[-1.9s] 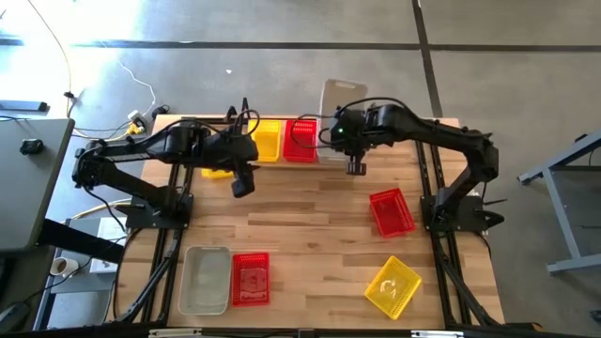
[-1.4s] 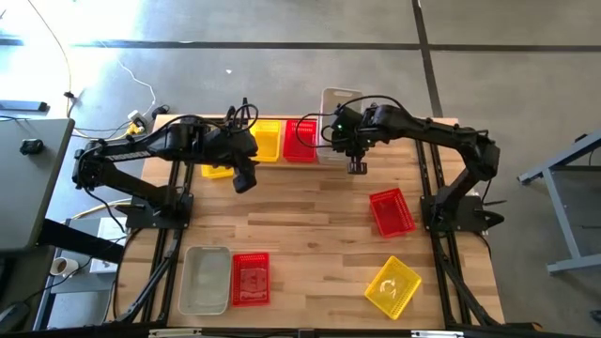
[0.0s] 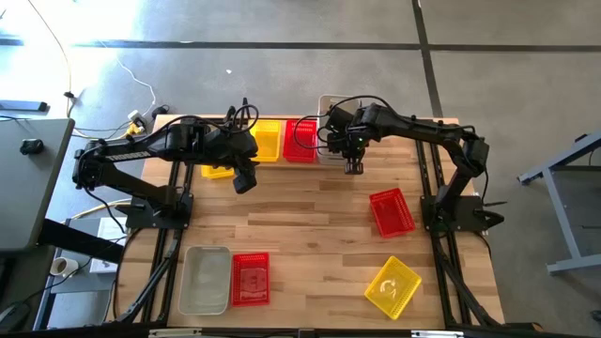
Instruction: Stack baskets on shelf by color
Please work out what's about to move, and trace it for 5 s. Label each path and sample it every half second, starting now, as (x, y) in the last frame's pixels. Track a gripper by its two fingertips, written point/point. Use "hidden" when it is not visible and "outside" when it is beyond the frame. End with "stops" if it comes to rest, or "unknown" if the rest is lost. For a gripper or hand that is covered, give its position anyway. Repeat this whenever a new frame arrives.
robot's left gripper: (257, 157)/(259, 163) (257, 157)/(259, 163) (253, 158)/(255, 165) (237, 169)/(239, 175) (224, 176)/(226, 182) (224, 180)/(228, 185) (221, 182)/(223, 187) (219, 182)/(221, 187) (217, 178)/(220, 183) (224, 172)/(226, 178) (224, 172)/(226, 177)

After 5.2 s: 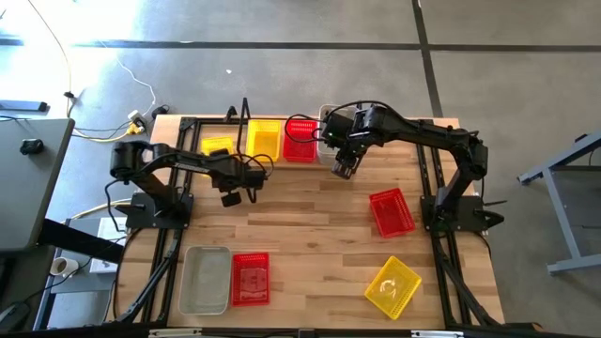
yellow basket: (218, 158) (212, 161) (204, 160) (203, 146) (224, 115) (257, 109) (264, 124) (263, 132) (263, 137) stops
robot's left gripper: (222, 174)/(224, 179) (222, 179)/(222, 179) (214, 181)/(214, 181) (215, 168)/(215, 168) (232, 141)/(232, 141) (257, 136)/(257, 136) (264, 147)/(264, 147) (261, 151)/(261, 151) (263, 155)/(263, 155) stops
robot's right gripper: (342, 159)/(345, 153) (341, 159)/(345, 153) (341, 159)/(345, 152) (339, 154)/(344, 148) (340, 145)/(345, 139) (341, 139)/(347, 134) stops

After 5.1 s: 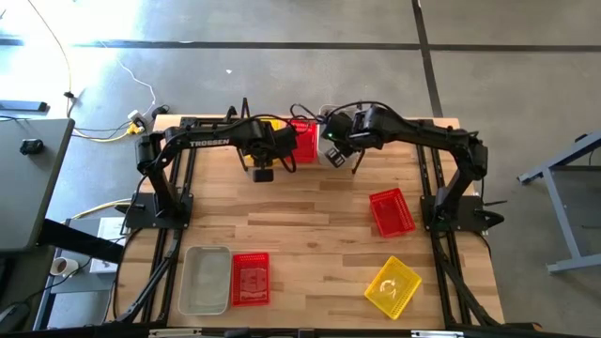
robot's left gripper: (264, 153)/(265, 158) (270, 149)/(270, 155) (261, 147)/(263, 154) (254, 164)/(257, 171) (250, 206)/(252, 213) (242, 250)/(244, 256) (235, 271)/(240, 276) (239, 280)/(244, 284) (236, 279)/(242, 282) (233, 276)/(239, 279) (231, 279)/(237, 282)
robot's right gripper: (343, 145)/(349, 140) (353, 166)/(359, 161) (356, 186)/(362, 179) (385, 208)/(391, 202) (396, 217)/(400, 210) (387, 222)/(390, 215) stops

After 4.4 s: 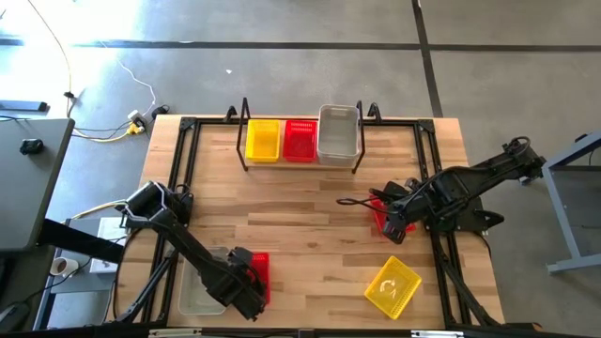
red basket: (251, 279) (251, 279) (252, 279) (253, 280) (268, 278) (285, 269) (303, 246) (320, 227) (331, 220) (338, 219) (344, 218)
robot's left gripper: (233, 276)/(239, 279) (230, 278)/(237, 281) (232, 281)/(238, 284) (233, 282)/(237, 284) (245, 281)/(245, 282) (270, 263)/(270, 263) (290, 239)/(290, 239) (303, 222)/(303, 222) (319, 216)/(319, 216) (323, 216)/(323, 216) (328, 217)/(329, 217)
robot's right gripper: (385, 219)/(389, 212) (386, 220)/(389, 213) (386, 220)/(389, 213) (386, 220)/(389, 213) (386, 220)/(389, 213) (369, 236)/(368, 228) (361, 243)/(358, 234) (350, 256)/(347, 246) (338, 250)/(336, 241) (338, 251)/(337, 242) (341, 251)/(341, 242)

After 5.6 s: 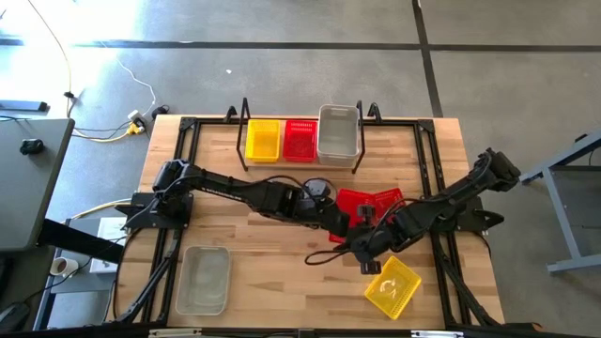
red basket: (352, 217) (348, 216) (340, 213) (335, 204) (329, 195) (318, 159) (307, 123) (302, 115) (301, 126) (302, 131) (302, 136)
robot's left gripper: (335, 219)/(336, 219) (336, 218)/(338, 219) (333, 218)/(341, 222) (318, 212)/(325, 217) (298, 178)/(304, 184) (272, 151)/(277, 158) (252, 137)/(258, 145) (237, 127)/(243, 134) (226, 117)/(233, 124) stops
robot's right gripper: (352, 246)/(351, 238) (352, 239)/(352, 239) (352, 239)/(352, 239) (354, 237)/(354, 237) (338, 220)/(338, 220) (322, 173)/(322, 173) (304, 136)/(304, 136) (305, 149)/(305, 149) (304, 151)/(304, 151) (307, 155)/(307, 155) (308, 155)/(308, 154)

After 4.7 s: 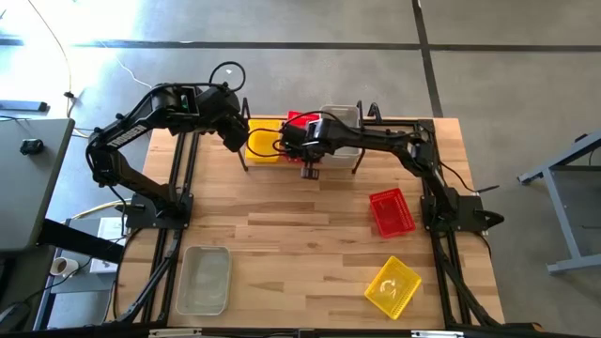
robot's left gripper: (226, 117)/(233, 123) (227, 118)/(233, 125) (227, 119)/(234, 126) (227, 121)/(233, 128) (228, 122)/(234, 129) (230, 123)/(236, 131) (234, 124)/(240, 131) (239, 136)/(245, 141) (243, 152)/(249, 158) stops
robot's right gripper: (308, 154)/(308, 154) (307, 156)/(308, 151) (308, 162)/(310, 155) (320, 177)/(323, 170) (337, 199)/(341, 192) (378, 235)/(385, 231) (398, 260)/(405, 256) (425, 290)/(427, 282) (422, 296)/(420, 288) (413, 297)/(410, 289) (410, 295)/(406, 288)

